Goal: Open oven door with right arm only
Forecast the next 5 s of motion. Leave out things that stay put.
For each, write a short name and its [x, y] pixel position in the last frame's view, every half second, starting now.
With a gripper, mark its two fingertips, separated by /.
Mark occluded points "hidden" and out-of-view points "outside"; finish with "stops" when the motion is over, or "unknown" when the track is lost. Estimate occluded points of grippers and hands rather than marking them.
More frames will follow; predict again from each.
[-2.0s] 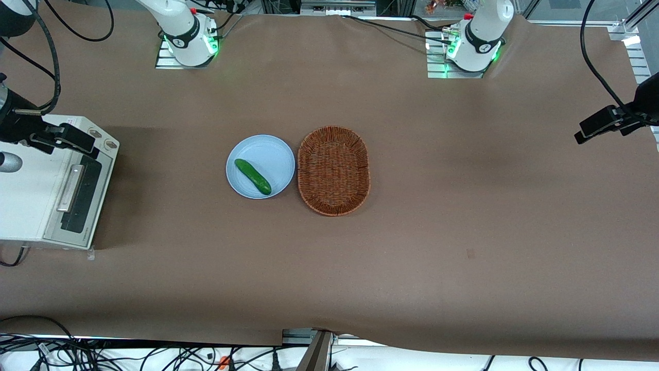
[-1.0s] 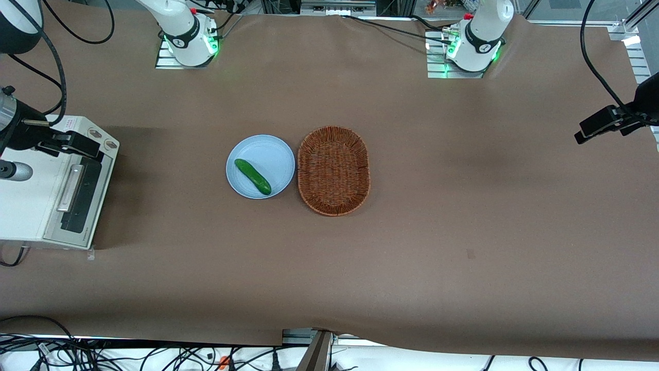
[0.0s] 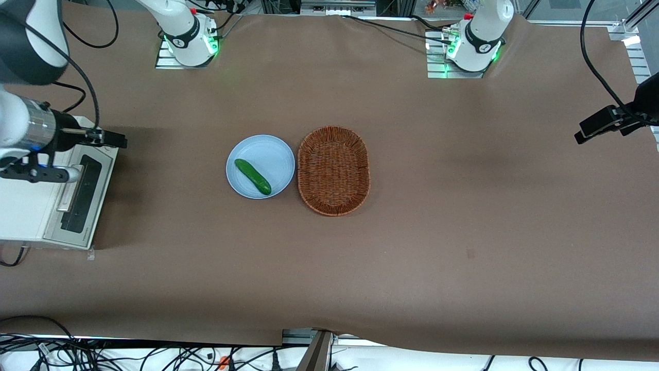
gripper: [86, 140]/[123, 144] [110, 145]/[136, 147] [122, 151]/[124, 151] [108, 159]/[108, 159] [82, 163]/[82, 163] [71, 172]/[71, 172] [67, 177]/[67, 176] [68, 178]/[68, 178] [71, 178]/[71, 178] [81, 180]/[81, 180] [95, 183]/[95, 183]

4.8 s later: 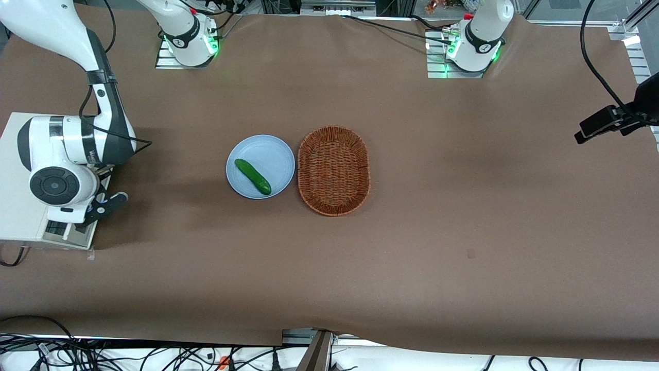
oven door with glass window: [89, 196] [97, 197] [108, 199] [116, 201] [121, 203] stops
gripper: [90, 182]/[90, 182] [109, 186]/[109, 186] [133, 193]/[133, 193] [149, 199]/[149, 199] [153, 201]/[154, 201] [157, 195]/[157, 195] [155, 196]/[156, 196] [114, 198]/[136, 193] [67, 185]/[102, 178] [27, 158]/[68, 153] [22, 131]/[62, 131]

